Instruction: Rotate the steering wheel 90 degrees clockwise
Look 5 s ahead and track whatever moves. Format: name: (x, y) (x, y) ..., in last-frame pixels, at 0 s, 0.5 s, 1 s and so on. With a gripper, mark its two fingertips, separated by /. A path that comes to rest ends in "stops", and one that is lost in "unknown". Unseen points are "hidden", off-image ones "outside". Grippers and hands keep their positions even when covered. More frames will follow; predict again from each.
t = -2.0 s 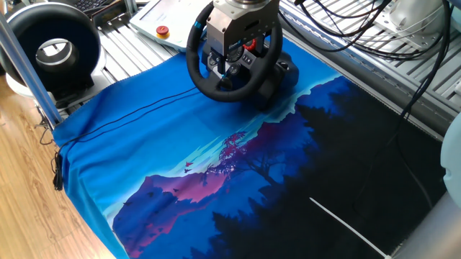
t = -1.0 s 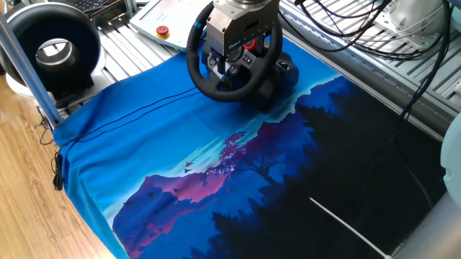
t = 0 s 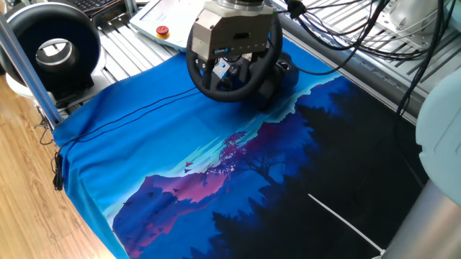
gripper: (225, 85)/(227, 85) (220, 86)/(222, 85) (214, 80)/(217, 80) (221, 64)/(223, 65) (216, 65)/(218, 65) (215, 71)/(218, 71) (236, 72)/(238, 72) (234, 71)/(237, 71) (230, 73)/(232, 74) (236, 76)/(239, 76) (228, 72)/(230, 72)

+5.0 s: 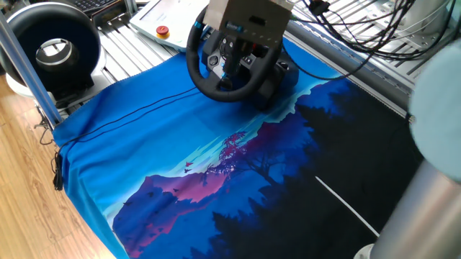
gripper: (228, 72)/(231, 73) (237, 38)/(239, 39) (249, 37)/(252, 38) (257, 39)/(260, 40) (255, 37)/(257, 38) (257, 36)/(260, 37) (268, 23)/(271, 23) (276, 24)/(279, 24) (290, 22)/(292, 22) (288, 19)/(290, 19) (285, 22)/(287, 23)

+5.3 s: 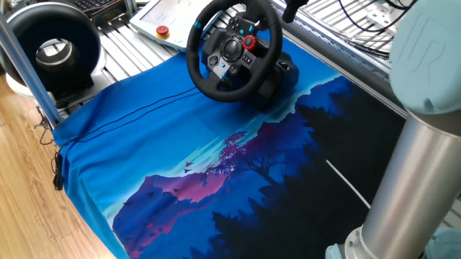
gripper: (286, 23)/(288, 24) (287, 22)/(289, 22) (288, 23)/(291, 23) (285, 20)/(287, 21) (282, 20)/(285, 21) (281, 20)/(289, 22) (277, 20)/(296, 25) (276, 22)/(289, 24) (267, 20)/(281, 23) (264, 20)/(277, 22) (262, 19)/(275, 21)

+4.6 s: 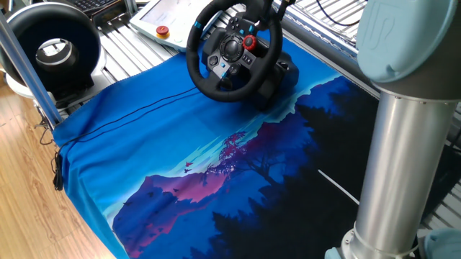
gripper: (264, 20)/(277, 22) (262, 19)/(275, 21) (262, 19)/(269, 20) (259, 19)/(266, 21) (259, 20)/(266, 22) (257, 20)/(268, 24) (263, 24)/(265, 24) (265, 24)/(267, 25) (265, 24)/(267, 25) (267, 27)/(269, 28) (272, 31)/(274, 32)

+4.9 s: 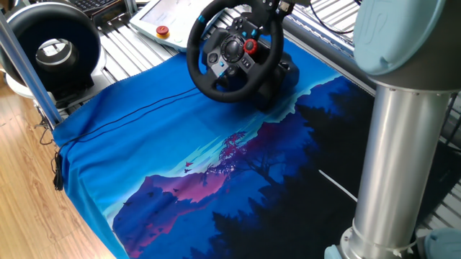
gripper: (270, 31)/(272, 31) (277, 35)/(279, 36) (282, 38)/(284, 38) (286, 41)/(287, 42) (287, 43)/(289, 43) (282, 39)/(293, 42) (283, 39)/(294, 42) (282, 39)/(292, 41) (272, 33)/(282, 35) (260, 28)/(275, 30) (253, 21)/(263, 21)

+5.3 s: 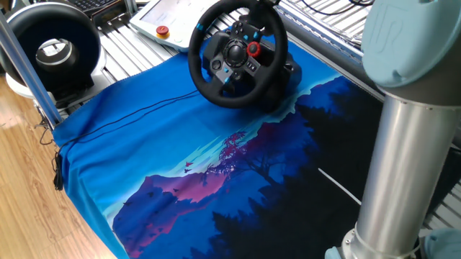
gripper: (251, 20)/(261, 21) (267, 25)/(269, 25) (273, 32)/(275, 32) (279, 38)/(281, 38) (276, 45)/(282, 45) (282, 36)/(297, 38) (280, 34)/(294, 36) (269, 30)/(283, 32) (265, 27)/(274, 27) (270, 27)/(272, 27) (276, 29)/(278, 29)

